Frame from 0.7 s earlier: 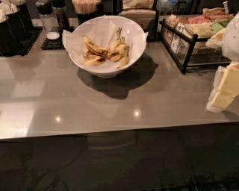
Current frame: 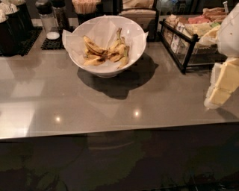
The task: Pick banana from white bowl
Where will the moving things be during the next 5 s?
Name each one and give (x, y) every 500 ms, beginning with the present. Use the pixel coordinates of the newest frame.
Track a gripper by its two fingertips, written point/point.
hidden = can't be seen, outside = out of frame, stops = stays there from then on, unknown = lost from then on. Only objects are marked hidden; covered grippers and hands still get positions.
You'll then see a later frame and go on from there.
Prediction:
yellow-fingered robot gripper: (200, 42)/(210, 106) (162, 41)/(179, 96) (124, 40)/(148, 86) (122, 39)/(146, 85) (117, 36)/(142, 78) (112, 32)/(132, 72) (109, 32)/(127, 71) (109, 35)/(126, 73) (110, 37)/(125, 75) (108, 35)/(123, 70) (105, 28)/(119, 58)

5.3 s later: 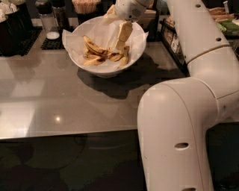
brown-spotted ripe banana: (104, 58) (104, 58) (104, 58) (103, 58) (102, 59) (102, 59) (103, 58) (104, 57) (105, 52) (108, 48) (116, 52)
yellow-fingered robot gripper: (103, 23)/(116, 50) (100, 30)/(113, 55) (97, 38)/(110, 61) (101, 43)/(112, 63) (105, 48)/(115, 64) (108, 52)/(116, 65) (110, 51)/(116, 64) (112, 51)/(115, 63) (114, 45)/(117, 57) (118, 40)/(121, 54) (127, 45)/(128, 60)

